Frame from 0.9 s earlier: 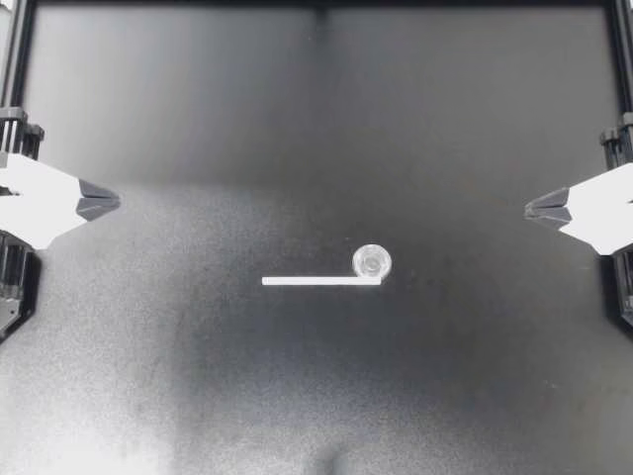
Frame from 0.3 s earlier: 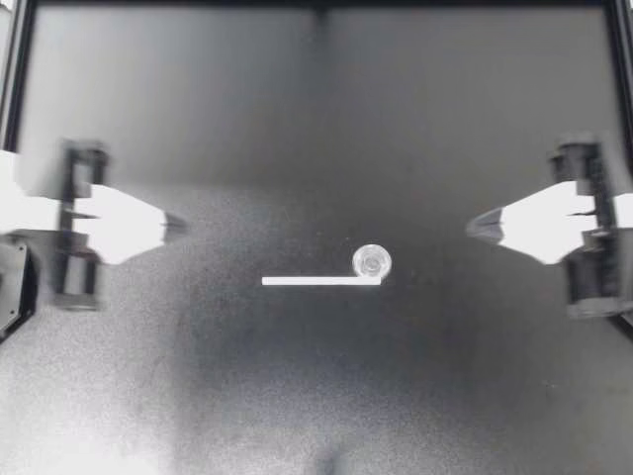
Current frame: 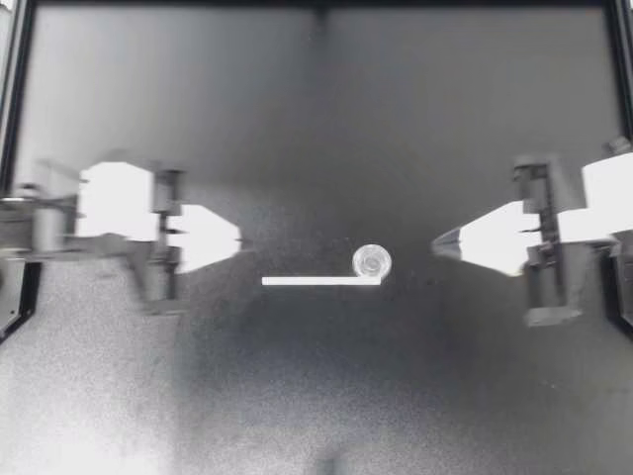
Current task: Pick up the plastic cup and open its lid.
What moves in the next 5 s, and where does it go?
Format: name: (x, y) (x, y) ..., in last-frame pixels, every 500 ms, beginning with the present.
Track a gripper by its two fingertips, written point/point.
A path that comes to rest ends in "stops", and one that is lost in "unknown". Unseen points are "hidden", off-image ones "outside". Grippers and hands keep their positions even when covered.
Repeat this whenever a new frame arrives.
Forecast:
small clear plastic cup with lid: (372, 262) (372, 262) (372, 262) (372, 263) (373, 263) (372, 270) (378, 276) (378, 274) (376, 273) (371, 270) (353, 257)
robot's left gripper: (247, 245)/(247, 245) (305, 247)/(305, 257) (328, 245)/(328, 296) (351, 249)/(351, 299) (356, 249)/(356, 299) (361, 249)/(361, 299) (361, 248)/(362, 298) (366, 248)/(366, 297) (369, 252)/(370, 295) (370, 259)/(370, 287) (350, 257)/(350, 278)
robot's right gripper: (440, 247)/(440, 247) (398, 257)/(398, 257) (382, 259)/(382, 259) (385, 255)/(385, 255) (392, 260)/(392, 260) (384, 261)/(384, 261) (398, 277)/(398, 277) (395, 277)/(395, 277) (395, 278)/(395, 278) (392, 277)/(392, 277) (392, 254)/(392, 254)

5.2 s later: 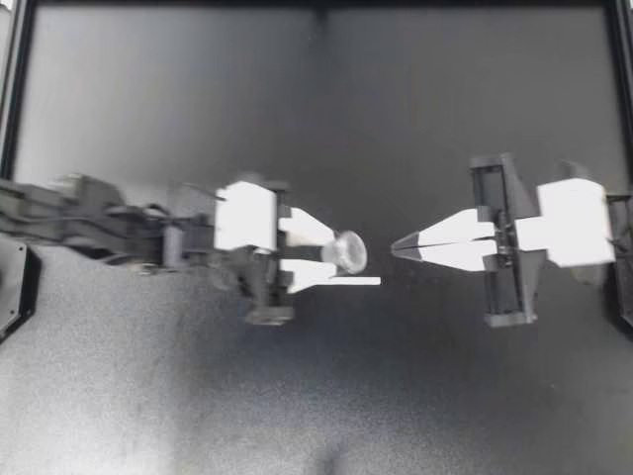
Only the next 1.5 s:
small clear plastic cup with lid: (345, 252) (315, 231) (304, 221) (307, 220)
robot's left gripper: (333, 247)/(333, 270) (301, 231)/(299, 256) (291, 223)/(288, 249) (297, 225)/(294, 250)
robot's right gripper: (403, 251)/(403, 249) (373, 264)/(367, 221) (347, 237)/(350, 203) (333, 237)/(336, 203)

